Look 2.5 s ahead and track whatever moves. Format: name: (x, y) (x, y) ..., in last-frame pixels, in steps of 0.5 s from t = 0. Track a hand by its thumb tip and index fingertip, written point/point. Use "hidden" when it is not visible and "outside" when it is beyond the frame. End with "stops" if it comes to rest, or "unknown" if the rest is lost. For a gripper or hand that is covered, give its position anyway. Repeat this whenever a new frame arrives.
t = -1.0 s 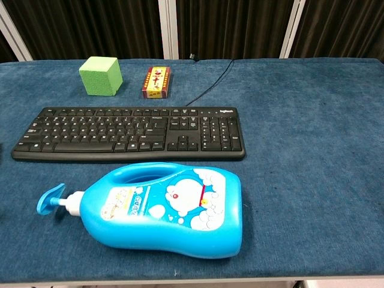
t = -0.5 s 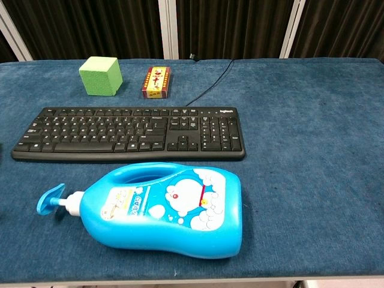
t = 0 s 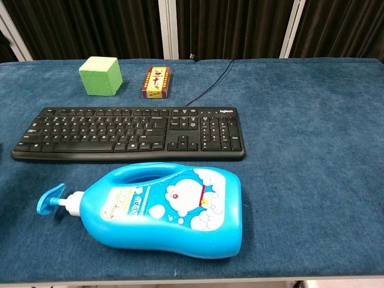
robot hand: outside (85, 100)/(113, 93) (103, 118)/(129, 111) (112, 127)/(138, 122) (112, 123)/(137, 116) (97, 91)/(122, 76)

